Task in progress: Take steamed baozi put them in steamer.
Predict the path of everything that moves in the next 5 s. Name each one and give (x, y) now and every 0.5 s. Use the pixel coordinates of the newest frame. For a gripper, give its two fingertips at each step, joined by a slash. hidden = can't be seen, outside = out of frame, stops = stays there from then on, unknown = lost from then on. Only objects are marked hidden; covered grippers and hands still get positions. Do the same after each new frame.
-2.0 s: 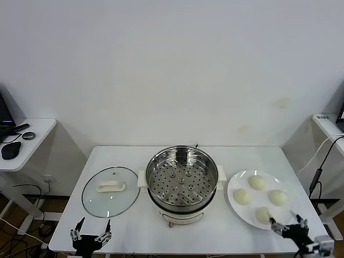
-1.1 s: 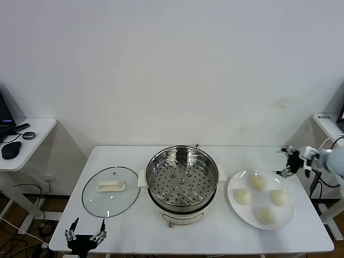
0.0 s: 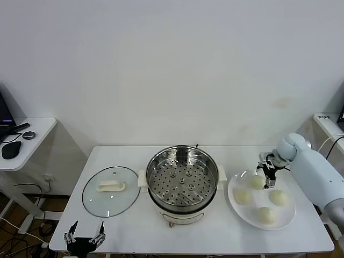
white baozi: (257, 182) (257, 182) (257, 182) (258, 177) (235, 141) (189, 127) (183, 150) (181, 162) (180, 164) stops
robot's left gripper: (77, 220)/(102, 220) (79, 219)/(103, 220) (79, 220)/(104, 221) (80, 218)/(105, 219) (75, 212)/(100, 213) (71, 213)/(97, 213) (70, 213)/(96, 212) (71, 212)/(97, 210) (72, 212)/(98, 211) (74, 213)/(99, 211) (77, 207)/(102, 207)
robot's right gripper: (256, 173)/(262, 189) (257, 175)/(261, 191) (256, 177)/(259, 187) (256, 170)/(258, 178) (223, 131)/(227, 138) (181, 129)/(188, 135) (175, 154)/(184, 157) (175, 162)/(183, 163) (173, 162)/(185, 165) (169, 152)/(188, 159) (199, 127)/(212, 144)

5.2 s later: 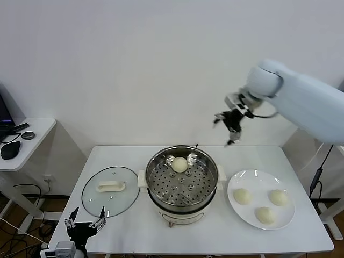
white baozi: (242, 196) (242, 196) (242, 196) (243, 196) (244, 194) (245, 193) (224, 174) (198, 150) (167, 167) (161, 179) (160, 181)
robot's left gripper: (78, 206)/(103, 205) (78, 210)/(103, 210) (79, 214)/(103, 214) (78, 215)/(103, 215) (80, 215)/(104, 214) (82, 214)/(107, 213) (85, 209)/(109, 210) (83, 202)/(108, 202) (82, 199)/(108, 199) stops
robot's right gripper: (221, 136)/(230, 154) (244, 171)/(249, 190) (242, 184)/(247, 202) (240, 188)/(243, 206) (240, 189)/(244, 207) (244, 190)/(245, 200) (234, 162)/(235, 170) (190, 151)/(192, 159) (165, 167)/(166, 176) (160, 177)/(161, 186) (161, 168)/(164, 186)

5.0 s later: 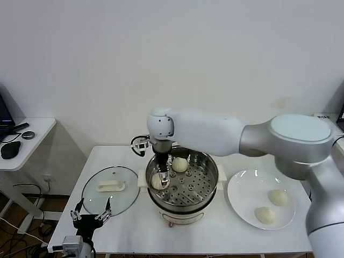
white baozi: (266, 216) (266, 216) (266, 216) (266, 216) (266, 216) (266, 216) (264, 210) (263, 204) (262, 197) (226, 187) (190, 176)
robot's left gripper: (83, 197)/(108, 197) (81, 197)/(106, 197) (81, 206)/(106, 205) (81, 212)/(105, 211) (81, 212)/(105, 212) (82, 214)/(106, 213) (82, 214)/(106, 213) (83, 214)/(107, 213) (84, 211)/(108, 210) (78, 206)/(103, 205) (79, 203)/(105, 202)
robot's right gripper: (161, 168)/(164, 186) (201, 147)/(206, 166) (250, 172)/(259, 191) (264, 195)/(275, 215) (267, 202)/(278, 222) (262, 205)/(272, 225) (262, 207)/(271, 227) (263, 211)/(268, 222) (255, 190)/(260, 200) (206, 144)/(212, 154) (171, 162)/(182, 168)

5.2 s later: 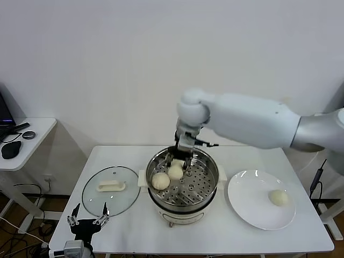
white baozi: (175, 171) (180, 191) (181, 196) stops
robot's left gripper: (79, 202)/(105, 201) (79, 202)/(104, 200) (79, 202)/(104, 201) (78, 202)/(104, 200) (77, 203)/(103, 202) (79, 205)/(104, 204) (81, 212)/(106, 211) (81, 214)/(105, 213) stops
robot's right gripper: (168, 175)/(181, 177) (172, 195)/(185, 194) (171, 199)/(187, 197) (167, 190)/(190, 190) (200, 148)/(215, 166) (254, 165)/(260, 184) (273, 179)/(278, 198) (274, 185)/(280, 204) (275, 188)/(281, 207) (276, 191)/(282, 207) (277, 190)/(279, 199)

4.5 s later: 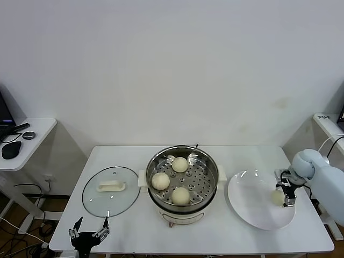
white baozi: (278, 197) (279, 195) (249, 161) (207, 159) (196, 167) (197, 172) (197, 175) stops
robot's left gripper: (82, 216)/(106, 215) (82, 214)/(107, 213) (83, 205)/(107, 205) (83, 199)/(108, 199) (83, 198)/(108, 198) (84, 198)/(109, 198) (83, 199)/(108, 197) (83, 197)/(108, 196) (74, 184)/(101, 183) (78, 169)/(101, 177) (100, 173)/(107, 187)
robot's right gripper: (276, 191)/(282, 207) (277, 190)/(279, 199) (242, 157)/(243, 166) (204, 156)/(206, 166) (195, 164)/(196, 173) (196, 167)/(198, 179) (197, 154)/(198, 173) (204, 111)/(197, 128) (242, 102)/(225, 111) (273, 153)/(254, 152) (280, 174)/(261, 170)

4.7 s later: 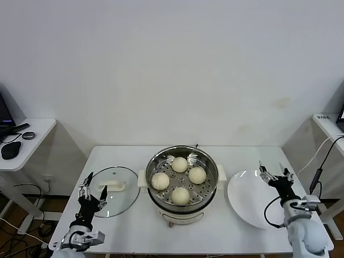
glass lid with cream handle: (111, 192) (111, 192) (111, 192) (111, 192) (111, 192) (110, 191) (107, 191) (100, 190) (91, 187) (96, 178) (133, 171)
robot's left gripper: (92, 171)/(107, 184) (106, 175)/(110, 188) (108, 175)/(110, 187) (104, 172)/(107, 185) (103, 169)/(106, 182) (103, 163)/(106, 176) (100, 166)/(102, 173) (93, 169)/(94, 171) (78, 165)/(79, 167) (79, 154)/(80, 155) (118, 145)/(119, 147)
robot's right gripper: (277, 164)/(258, 162) (280, 179)/(261, 175) (280, 185)/(261, 180) (280, 188)/(262, 183) (280, 190)/(262, 185) (283, 194)/(264, 189) (282, 194)/(263, 189) (279, 192)/(260, 187) (281, 190)/(262, 186) (282, 192)/(262, 187) (281, 194)/(262, 189)

